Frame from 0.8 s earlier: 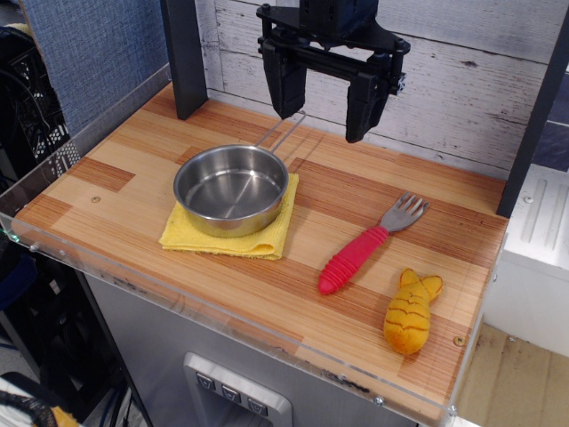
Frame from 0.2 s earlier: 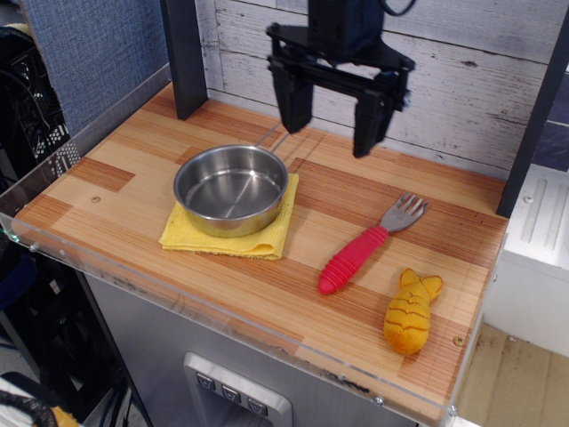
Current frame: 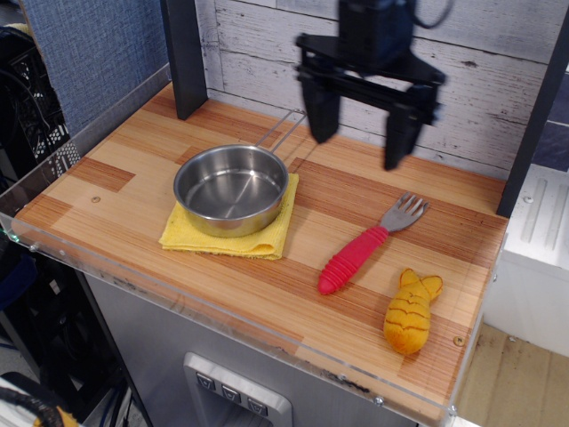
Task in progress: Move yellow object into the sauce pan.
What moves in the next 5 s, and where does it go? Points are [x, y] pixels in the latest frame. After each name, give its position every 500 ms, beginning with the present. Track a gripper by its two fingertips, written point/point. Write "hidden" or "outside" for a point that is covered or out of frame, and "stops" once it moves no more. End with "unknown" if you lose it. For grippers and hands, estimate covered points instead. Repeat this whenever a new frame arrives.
yellow plush fish: [411, 311] [411, 311] [411, 311] [411, 311] [411, 311] [411, 311] [413, 313] [390, 292] [295, 222] [233, 175] [217, 165]
black robot gripper: [323, 141]/[391, 168] [357, 210]/[430, 240] [376, 258]/[450, 291] [374, 276]/[447, 311] [383, 298]/[453, 338] [377, 302]/[442, 343] [390, 305]/[437, 336] [375, 285]/[411, 307] [281, 215]/[316, 233] [220, 170]/[253, 185] [208, 150]/[243, 164]

